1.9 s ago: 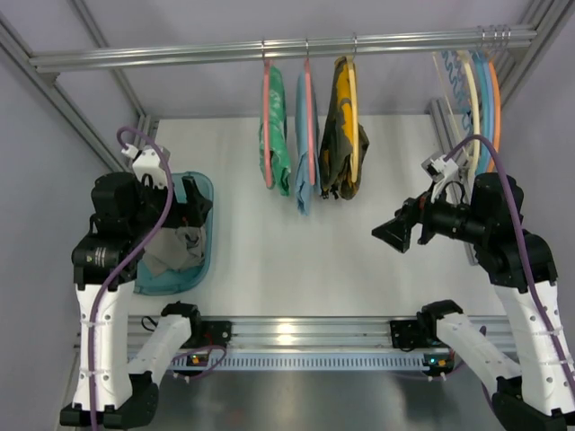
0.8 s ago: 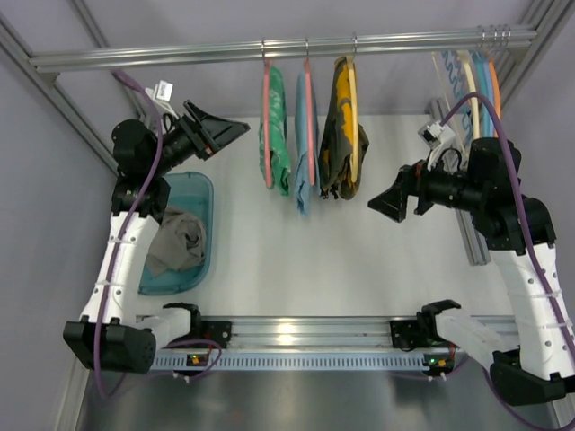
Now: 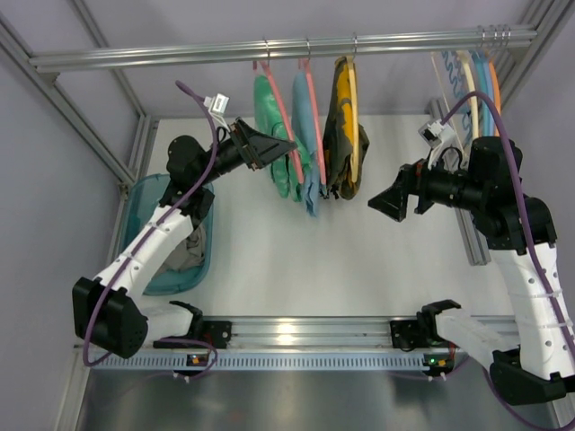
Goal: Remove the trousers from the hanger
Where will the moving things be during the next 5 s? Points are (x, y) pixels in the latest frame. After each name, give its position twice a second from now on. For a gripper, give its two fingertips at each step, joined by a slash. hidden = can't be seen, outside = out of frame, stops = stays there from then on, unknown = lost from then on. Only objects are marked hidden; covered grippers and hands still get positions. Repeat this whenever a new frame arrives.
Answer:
green patterned trousers: (279, 139) (278, 141) (279, 155) (283, 160) (276, 149) (272, 153) (286, 153) (282, 154) (270, 154) stops
pink hanger: (282, 119) (276, 119) (275, 116) (274, 108) (266, 115) (263, 115) (279, 105) (274, 107) (265, 116) stops
robot's left gripper: (291, 143)/(297, 145) (291, 137)/(296, 134) (292, 115)/(292, 112) (298, 103)/(297, 100) (291, 121)/(292, 120) (276, 152)/(277, 154) (296, 133)/(296, 134) (287, 131)/(287, 132) (273, 166)/(274, 170) (273, 172)/(275, 176) (272, 175)/(273, 179)
robot's right gripper: (369, 201)/(391, 187) (369, 201)/(391, 187) (369, 201)/(391, 187) (369, 201)/(391, 187) (368, 196)/(390, 183) (347, 155)/(367, 138) (339, 156)/(361, 138) (339, 151)/(360, 132) (316, 140)/(336, 122) (252, 130)/(269, 119) (228, 127)/(242, 126)

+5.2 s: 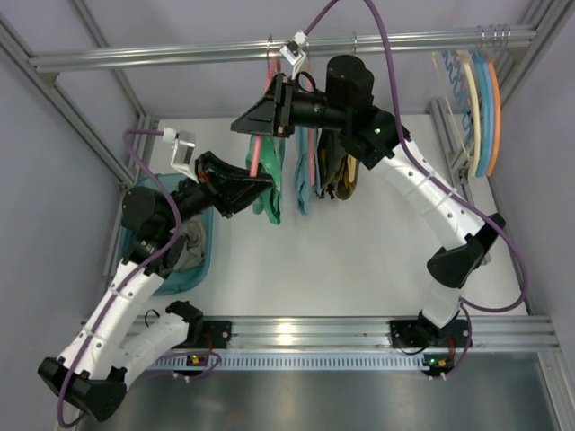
green patterned trousers: (267, 154) (284, 153) (287, 162) (274, 165) (275, 159) (271, 156) (256, 153) (260, 165) (202, 173) (144, 182) (108, 214)
pink hanger: (263, 119) (267, 142) (276, 154) (275, 159) (269, 153) (269, 151) (273, 150) (284, 153) (292, 165) (301, 178) (308, 188)
robot's left gripper: (272, 177)/(273, 181) (243, 169)/(260, 201) (237, 189)/(260, 224) (252, 175)/(275, 210) (256, 165)/(275, 184) (265, 171)/(269, 175) (246, 169)/(250, 172) (224, 138)/(229, 141) (185, 99)/(191, 102) (98, 114)/(105, 115) (44, 213)/(52, 211)
robot's right gripper: (232, 128)/(235, 129) (241, 162)/(241, 162) (252, 175)/(252, 175) (248, 178)/(248, 179) (243, 180)/(243, 180) (243, 180)/(243, 180) (254, 178)/(254, 178) (267, 186)/(267, 186) (270, 194)/(270, 194) (284, 218)/(284, 218) (295, 231)/(295, 231)

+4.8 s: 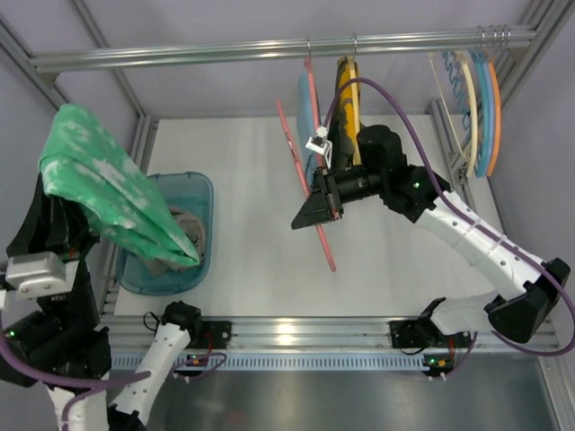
green patterned trousers: (110, 187) (106, 254) (158, 239) (174, 235) (169, 230) (165, 228) (165, 228) (167, 231) (170, 233) stops
pink hanger: (305, 185) (311, 193) (311, 189) (309, 192) (275, 223) (239, 252) (238, 270) (241, 247) (244, 223) (261, 201) (326, 175)
robot's left gripper: (47, 171)/(55, 170) (59, 238)/(66, 236) (150, 196)/(156, 199) (153, 172)/(188, 189) (188, 194)/(218, 228) (208, 204)/(226, 236) (212, 216)/(215, 221) (213, 205)/(214, 208) (206, 193)/(208, 195) (203, 182)/(213, 198) (187, 140)/(220, 174)
robot's right gripper: (291, 226)/(292, 225) (302, 242)/(302, 242) (304, 242)/(304, 241) (305, 244)/(305, 244) (283, 275)/(283, 275) (251, 300)/(251, 300) (252, 308)/(251, 306) (263, 259)/(269, 224) (281, 233)/(287, 215) (298, 208)/(299, 206) (349, 186)/(349, 185)

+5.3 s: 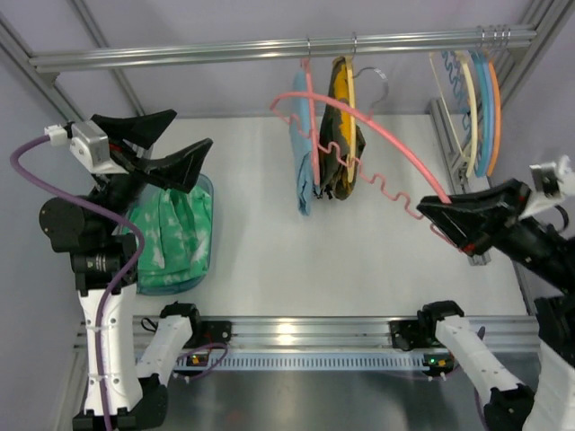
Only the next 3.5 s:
pink hanger: (370, 157) (447, 143) (465, 109) (460, 103) (456, 104) (452, 103) (446, 93) (450, 101)
robot's left gripper: (174, 110)/(210, 138) (179, 112)/(211, 133) (170, 125)/(207, 151) (173, 133)/(210, 156) (174, 133)/(211, 157) (179, 133)/(213, 154) (191, 147)/(221, 160) (190, 191)/(220, 192)
robot's right gripper: (418, 197)/(419, 196) (469, 213)/(471, 213) (481, 122)/(483, 122) (473, 112)/(475, 112) (466, 128)/(468, 128) (471, 140)/(484, 142) (432, 151)/(470, 147) (373, 197)/(392, 184)

